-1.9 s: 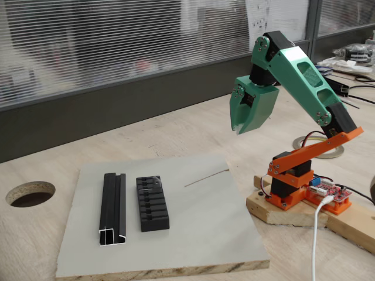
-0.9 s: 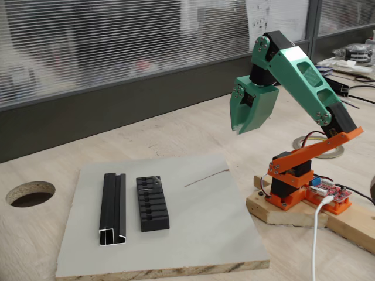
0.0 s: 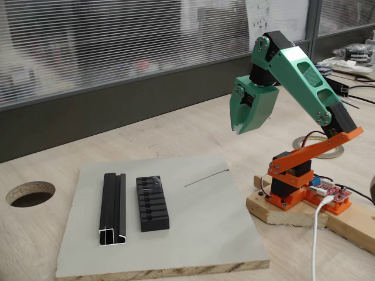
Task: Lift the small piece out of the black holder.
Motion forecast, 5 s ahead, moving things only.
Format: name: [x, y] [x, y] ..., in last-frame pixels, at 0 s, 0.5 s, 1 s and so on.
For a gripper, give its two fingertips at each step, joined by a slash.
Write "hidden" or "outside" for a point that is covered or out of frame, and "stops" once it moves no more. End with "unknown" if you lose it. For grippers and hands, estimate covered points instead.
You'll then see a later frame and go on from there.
gripper: [259, 140]/[257, 138] [250, 144]/[248, 142] [206, 161]/[205, 159] [203, 173]/[202, 172] [187, 172]/[186, 170] [186, 176]/[187, 174] [186, 177]/[188, 168] [182, 183]/[183, 174] [169, 187]/[170, 177] [171, 193]/[172, 183] [172, 194]/[173, 184]

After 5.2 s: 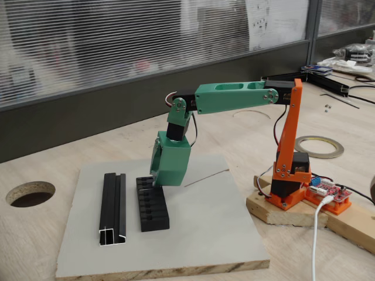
small metal L-bracket: [152, 186] [152, 186] [152, 186] [152, 186] [152, 186] [152, 186] [152, 186] [152, 186] [151, 186] [151, 186] [151, 176]
gripper: [172, 194]/[173, 184] [172, 194]/[173, 184] [172, 194]/[173, 184] [173, 199]/[174, 189] [173, 199]/[174, 189] [173, 199]/[174, 189] [170, 193]/[172, 183] [170, 193]/[172, 183] [170, 192]/[171, 189] [170, 191]/[171, 191] [166, 179]/[166, 179]

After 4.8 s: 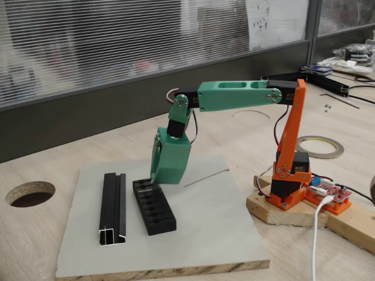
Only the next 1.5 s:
small metal L-bracket: [151, 186] [151, 160] [152, 133] [153, 107]
gripper: [170, 189]/[170, 188] [163, 167]/[164, 166] [165, 127]/[166, 126] [168, 117]/[168, 116]

